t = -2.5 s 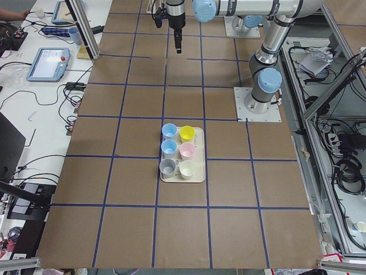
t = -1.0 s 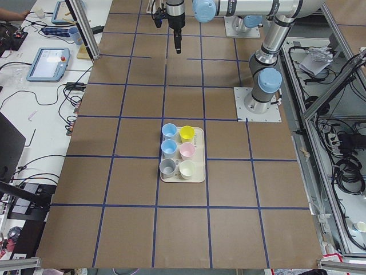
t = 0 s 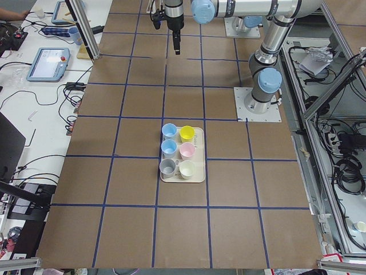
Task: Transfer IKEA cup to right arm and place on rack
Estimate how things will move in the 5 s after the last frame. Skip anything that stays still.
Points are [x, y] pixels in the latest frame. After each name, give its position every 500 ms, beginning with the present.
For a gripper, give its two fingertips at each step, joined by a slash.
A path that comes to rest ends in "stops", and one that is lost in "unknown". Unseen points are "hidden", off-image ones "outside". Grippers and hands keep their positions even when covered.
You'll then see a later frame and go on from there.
light blue cup: [169, 132] [169, 132] [169, 132] [169, 132] [169, 132] [169, 132] [169, 132] [169, 132] [170, 128] [170, 125] [164, 101]
robot's left gripper: [178, 55]/[178, 43] [170, 64]/[173, 52] [165, 85]/[172, 72] [164, 110]/[174, 97] [160, 130]/[172, 119] [157, 137]/[170, 126] [158, 140]/[170, 129] [159, 141]/[171, 130] [164, 138]/[167, 135] [165, 131]/[165, 130] [159, 109]/[160, 108]

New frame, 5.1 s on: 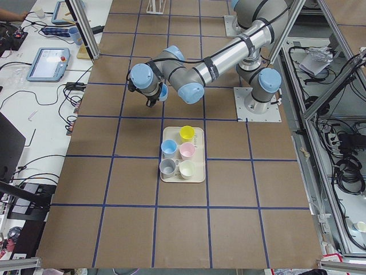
light blue cup: [161, 92] [156, 52] [153, 25] hidden hidden hidden hidden hidden hidden hidden hidden
robot's left gripper: [158, 98]/[158, 98] [154, 57]/[154, 57] [159, 23]/[159, 22] [164, 0]/outside outside outside outside outside outside outside [172, 7]/outside

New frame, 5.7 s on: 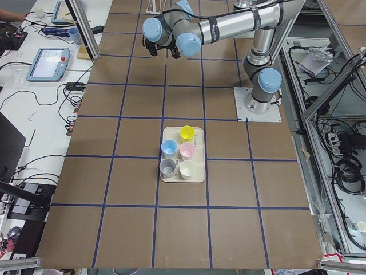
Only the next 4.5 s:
robot's left gripper: [179, 54]/[172, 38] [184, 62]/[181, 48] [184, 53]/[183, 43] [179, 55]/[178, 45] [173, 57]/[174, 46] [175, 55]/[176, 44] stops

